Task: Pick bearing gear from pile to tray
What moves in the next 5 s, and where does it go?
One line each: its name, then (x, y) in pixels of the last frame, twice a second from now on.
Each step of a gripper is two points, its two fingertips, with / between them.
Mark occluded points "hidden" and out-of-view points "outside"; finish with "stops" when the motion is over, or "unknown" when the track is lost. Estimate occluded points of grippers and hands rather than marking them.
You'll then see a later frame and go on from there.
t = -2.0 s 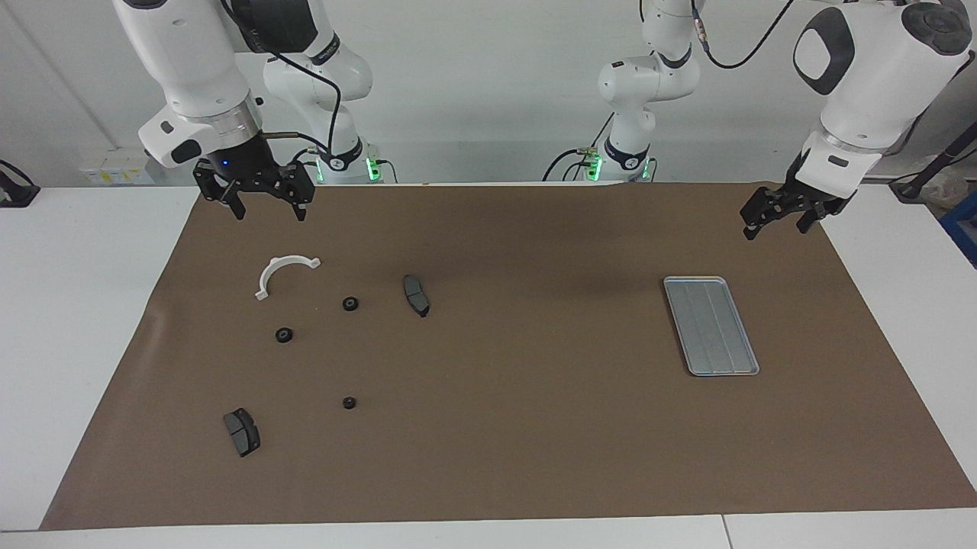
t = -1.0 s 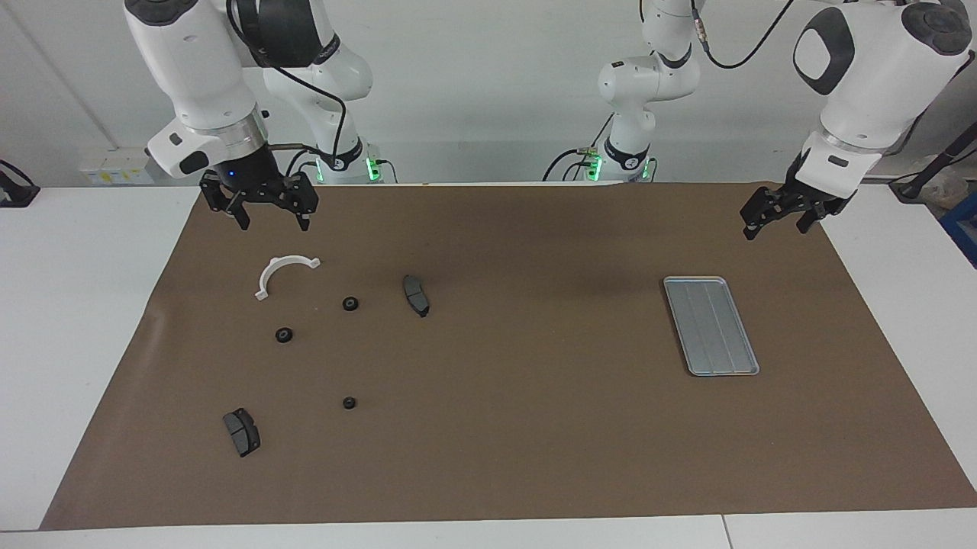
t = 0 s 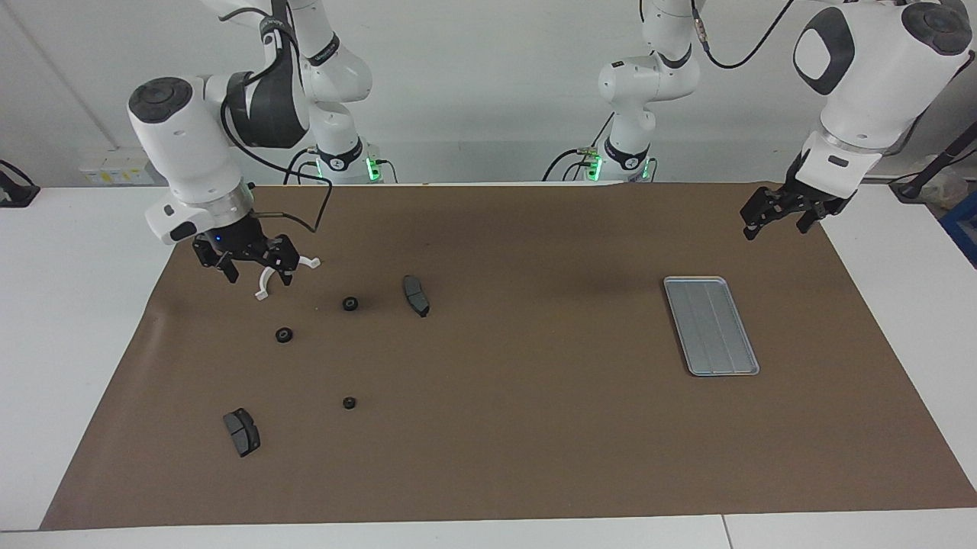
black bearing gear: (284, 334) (284, 334) (284, 334) (284, 334) (289, 333) (331, 327) (376, 321) (450, 317) (518, 316) (530, 323) (530, 328)
robot's left gripper: (753, 235)/(803, 228) (753, 235)/(803, 228) (753, 235)/(803, 228) (753, 235)/(803, 228) (753, 235)/(803, 228) (753, 235)/(803, 228) (753, 235)/(803, 228) (753, 235)/(803, 228) (751, 235)/(801, 228) (724, 231)/(776, 227) (674, 247)/(724, 242)
robot's right gripper: (237, 278)/(286, 281) (253, 314)/(298, 316) (265, 335)/(306, 336) (268, 336)/(302, 338) (275, 336)/(292, 337) (298, 330)/(313, 330) (366, 323)/(381, 325) (448, 317)/(463, 319) (509, 318)/(524, 321) (523, 324)/(538, 328) (515, 320)/(547, 328)

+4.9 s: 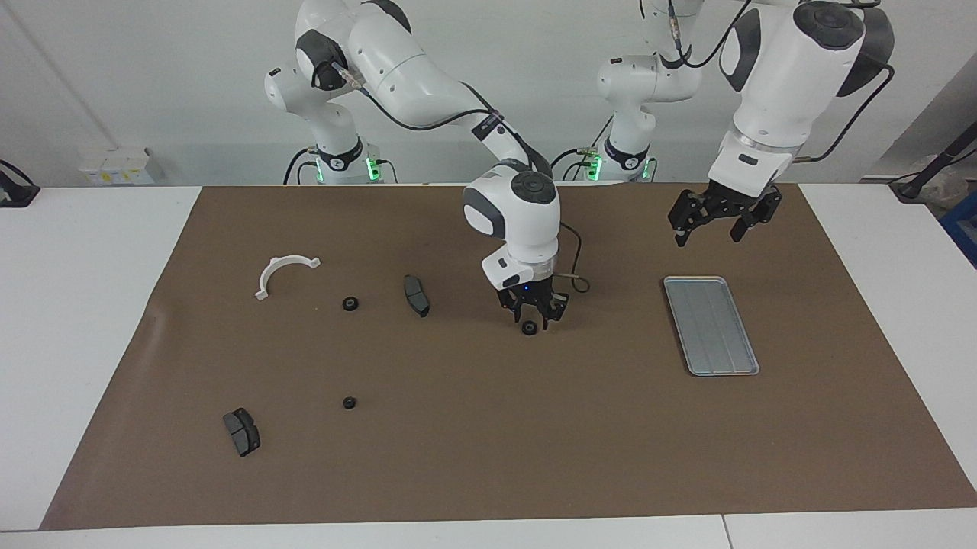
black bearing gear: (530, 328) (530, 328) (530, 328) (530, 328) (530, 328) (530, 328) (530, 328) (530, 328) (534, 332) (600, 344) (690, 343)
black bearing gear: (350, 303) (350, 303) (350, 303) (350, 303) (350, 303) (350, 303) (350, 303) (351, 310) (364, 318) (422, 323) (491, 329)
robot's left gripper: (685, 242)/(737, 237) (640, 265)/(689, 259) (591, 284)/(639, 279) (539, 309)/(584, 304) (518, 333)/(561, 328) (517, 334)/(558, 329) (518, 333)/(548, 330) (522, 333)/(540, 331) (523, 332)/(538, 331) (584, 350)/(600, 348) (704, 349)/(721, 349)
robot's right gripper: (520, 321)/(544, 328) (495, 322)/(533, 333) (413, 318)/(453, 325) (368, 309)/(409, 313) (335, 310)/(376, 312) (332, 307)/(371, 308) (344, 308)/(359, 307) (347, 311)/(361, 311) (346, 323)/(362, 323) (413, 324)/(428, 327) (485, 330)/(499, 336)

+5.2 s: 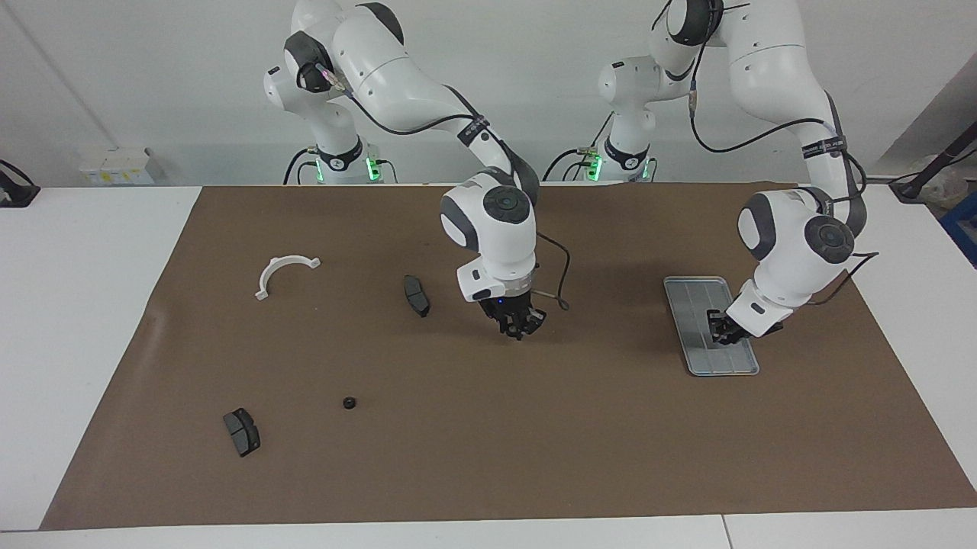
black bearing gear: (516, 332) (520, 336) (519, 339) (519, 339) (519, 339) (519, 339) (519, 339) (519, 339) (550, 339) (675, 326) (711, 318)
small black bearing gear: (350, 403) (350, 403) (350, 403) (350, 403) (350, 403) (350, 403) (350, 403) (350, 403) (350, 403) (351, 405) (409, 384)
robot's left gripper: (718, 340)/(734, 340) (701, 336)/(725, 338) (642, 348)/(674, 345) (548, 351)/(577, 347) (518, 348)/(544, 345) (506, 343)/(530, 341) (508, 340)/(528, 338) (511, 339)/(526, 337) (533, 339)/(548, 337) (679, 329)/(696, 327) (716, 312)/(732, 312)
robot's right gripper: (504, 331)/(518, 338) (512, 337)/(526, 343) (495, 334)/(534, 348) (443, 362)/(485, 373) (373, 390)/(419, 392) (334, 399)/(372, 399) (337, 400)/(372, 397) (337, 401)/(367, 399) (338, 406)/(365, 405) (346, 408)/(358, 407) (409, 389)/(420, 390)

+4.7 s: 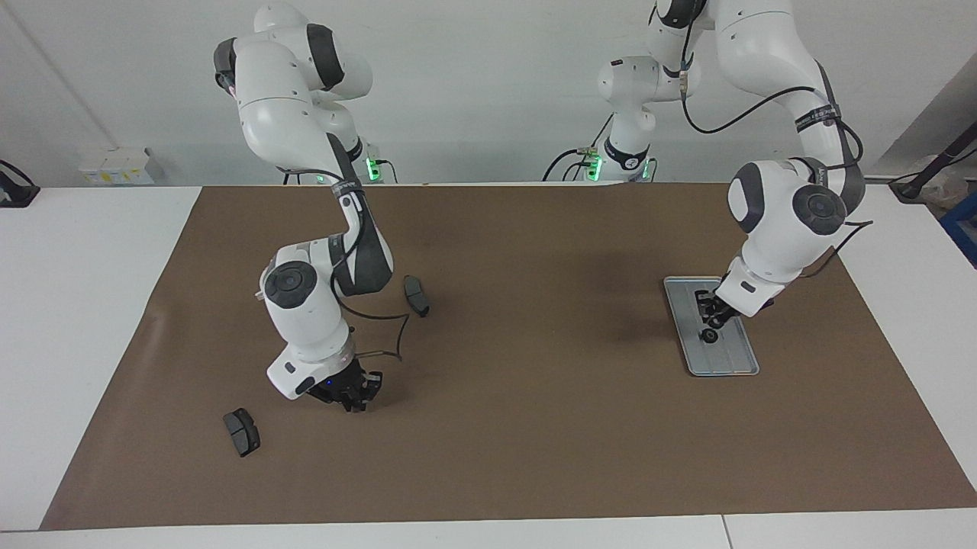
small black bearing gear: (354, 406) (434, 374) (507, 345) (520, 341) stops
robot's left gripper: (705, 321)/(721, 320) (710, 311)/(725, 312) (707, 315)/(740, 317) (658, 323)/(692, 320) (562, 341)/(591, 333) (513, 345)/(540, 340) (506, 342)/(529, 338) (510, 340)/(528, 337) stops
robot's right gripper: (349, 407)/(361, 407) (445, 375)/(455, 376) (500, 348)/(510, 350) (507, 340)/(531, 344) (446, 346)/(491, 353) (349, 309)/(397, 314) (269, 265)/(324, 268) (260, 227)/(316, 229) stops

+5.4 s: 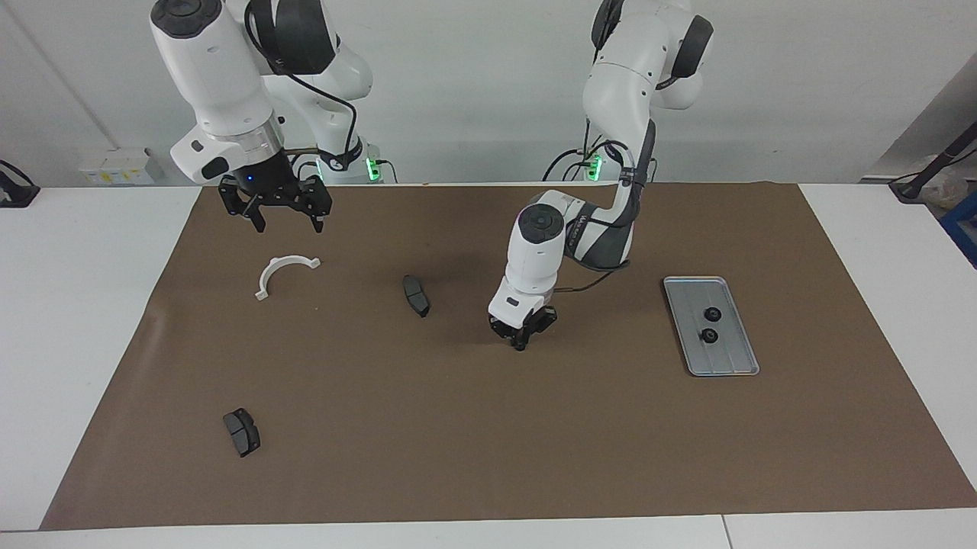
small black bearing gear: (519, 345) (518, 346) (524, 349) (611, 360) (696, 343) (702, 320) (693, 313) stops
robot's left gripper: (513, 343)/(524, 341) (512, 345)/(523, 343) (517, 348)/(528, 346) (609, 359)/(620, 356) (699, 340)/(710, 340) (700, 317)/(710, 318) (691, 310)/(721, 313) (718, 284)/(767, 289) (731, 244)/(785, 249) (737, 233)/(790, 236) (736, 229)/(787, 229)

